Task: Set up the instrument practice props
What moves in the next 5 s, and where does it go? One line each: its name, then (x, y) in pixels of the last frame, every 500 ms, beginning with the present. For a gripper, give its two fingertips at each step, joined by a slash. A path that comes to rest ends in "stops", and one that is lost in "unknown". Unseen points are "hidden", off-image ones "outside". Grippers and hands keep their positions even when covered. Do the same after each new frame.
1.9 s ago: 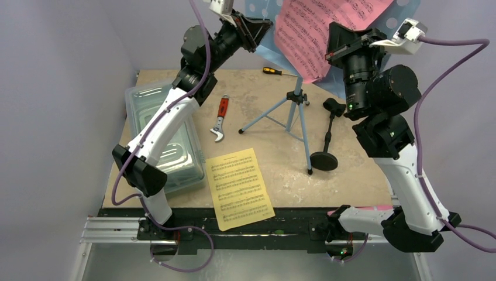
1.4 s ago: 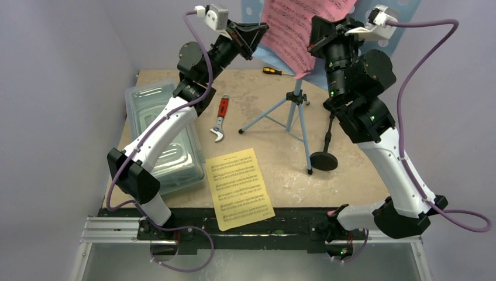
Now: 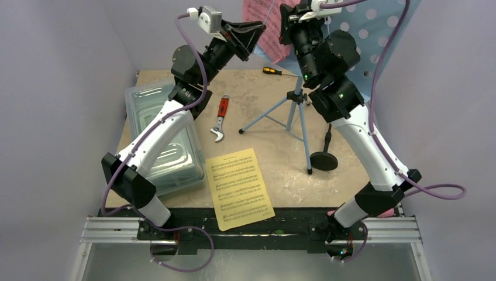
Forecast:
yellow sheet music: (239, 189) (239, 189) (239, 189) (239, 189) (239, 189) (237, 187) (235, 185) (233, 184) (230, 182) (229, 180) (229, 178)
robot's left gripper: (262, 22)/(264, 23) (245, 40)/(257, 47) (227, 74)/(244, 81) (217, 93)/(234, 99) (242, 138)/(254, 138) (242, 160)/(252, 158) (245, 158)/(254, 155) (247, 157)/(255, 154) (228, 155)/(244, 152) (231, 162)/(246, 157) (230, 163)/(245, 158)
robot's right gripper: (283, 4)/(283, 4) (276, 16)/(296, 13) (295, 49)/(327, 37) (260, 169)/(273, 154) (253, 175)/(268, 174) (256, 176)/(268, 177) (246, 179)/(256, 180) (250, 173)/(261, 178) (244, 198)/(257, 200) (241, 210)/(252, 215) (236, 202)/(236, 202)

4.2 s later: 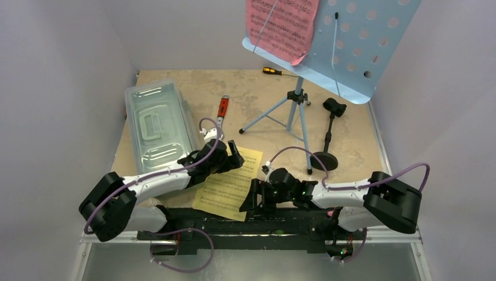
yellow sheet music: (229, 182) (229, 179) (237, 173) (263, 160) (263, 161) (253, 159) (247, 155) (254, 157) (266, 159) stops
robot's left gripper: (226, 164)/(242, 160) (232, 161)/(247, 156) (229, 157)/(246, 155) (233, 138)/(245, 136) (240, 143)/(242, 132) (203, 118)/(218, 110) (206, 125)/(223, 123) (236, 170)/(252, 170) (233, 174)/(249, 169) (232, 178)/(246, 166) (242, 174)/(248, 165)
robot's right gripper: (240, 209)/(253, 213) (238, 209)/(246, 213) (242, 195)/(242, 195) (262, 163)/(262, 163) (256, 157)/(256, 157) (230, 149)/(230, 149) (241, 156)/(241, 156) (265, 192)/(265, 192) (272, 178)/(272, 178) (271, 177)/(271, 177) (270, 174)/(270, 174)

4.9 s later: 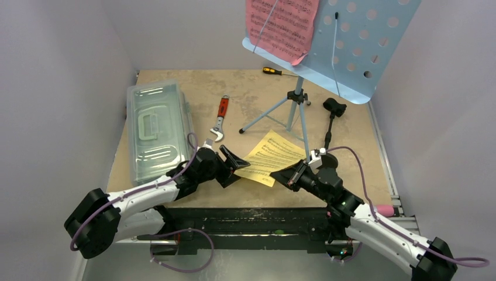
yellow sheet music: (269, 158) (267, 158) (264, 157) (264, 159) (267, 162) (275, 161) (280, 165) (282, 167) (284, 159) (278, 149) (255, 136)
robot's left gripper: (240, 175)/(249, 164) (251, 165)/(251, 165) (250, 167)/(250, 167) (250, 167)/(250, 167) (238, 172)/(250, 165) (198, 134)/(220, 139) (237, 145)/(244, 157) (232, 143)/(230, 162) (242, 142)/(240, 156) (244, 142)/(241, 154) (230, 124)/(230, 124)
robot's right gripper: (271, 174)/(271, 174) (271, 176)/(272, 177) (271, 167)/(272, 179) (276, 163)/(274, 173) (273, 167)/(273, 167) (284, 168)/(284, 168) (298, 174)/(298, 174) (299, 173)/(299, 173) (296, 170)/(296, 170) (293, 165)/(293, 165) (293, 152)/(299, 140)

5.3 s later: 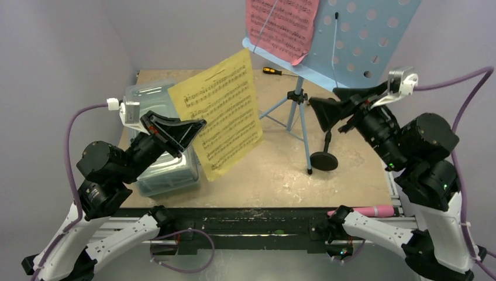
yellow sheet music: (221, 113) (230, 113) (261, 94) (276, 56) (297, 50) (318, 38) (328, 36) (334, 35) (337, 35) (338, 38) (337, 41)
robot's left gripper: (206, 119)/(206, 119) (220, 120)/(220, 120) (243, 96)/(243, 96) (256, 59)/(256, 59) (270, 44)/(270, 44) (286, 18)/(286, 18) (302, 4)/(302, 4) outside (305, 4)/(305, 4) (309, 7)/(309, 7) (305, 0)/(308, 6)
robot's right gripper: (308, 96)/(330, 88) (315, 50)/(335, 50) (329, 47)/(330, 47) (331, 48)/(331, 48) (334, 50)/(334, 50) (334, 49)/(334, 49) (333, 48)/(333, 48) (333, 48)/(333, 48) (332, 48)/(332, 48) (332, 48)/(332, 48) (330, 49)/(339, 49)

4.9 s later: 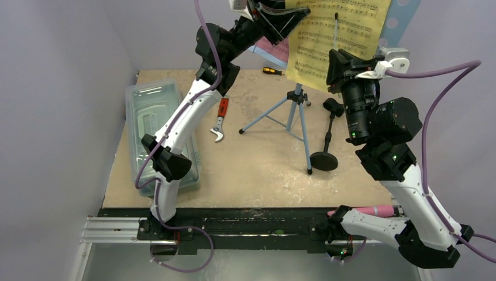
black microphone stand: (328, 137) (328, 137) (328, 137) (328, 137) (328, 137) (328, 137) (328, 137) (328, 137) (335, 140) (356, 138) (347, 148)
robot's left gripper: (306, 2)/(309, 6) outside outside outside/(279, 3) (256, 37)/(267, 49) (225, 87)/(244, 99) (228, 120)/(246, 129) (226, 128)/(242, 138) stops
robot's right gripper: (332, 49)/(338, 49) (330, 56)/(355, 55) (324, 73)/(348, 69) (314, 115)/(339, 103) (275, 155)/(294, 147) (284, 136)/(304, 139) (320, 125)/(337, 138) (321, 130)/(334, 139) (332, 142)/(336, 144) (355, 138)/(359, 142) (340, 140)/(345, 142)

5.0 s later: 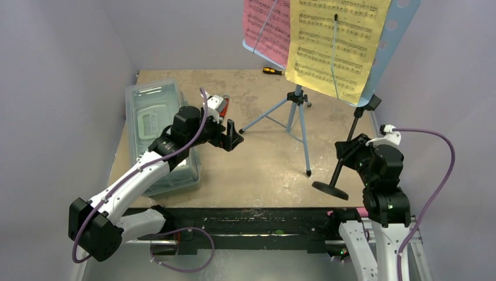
black microphone stand: (346, 149) (313, 161) (282, 173) (256, 166) (231, 147) (223, 142) (231, 149) (237, 156) stops
robot's left gripper: (226, 128)/(243, 138) (232, 128)/(246, 135) (228, 112)/(241, 123) (214, 109)/(231, 120) (172, 104)/(195, 114) (167, 109)/(191, 117) (174, 112)/(198, 119) (184, 115)/(206, 123) (202, 106)/(224, 115) (202, 116)/(223, 125) (198, 119)/(220, 128)
robot's right gripper: (338, 142)/(342, 145) (299, 175)/(302, 174) (273, 180)/(274, 178) (242, 172)/(242, 168) (220, 150)/(223, 146) (213, 142)/(216, 138) (221, 149)/(225, 143) (239, 164)/(251, 149) (259, 164)/(276, 158) (302, 151)/(320, 163) (329, 141)/(344, 157)

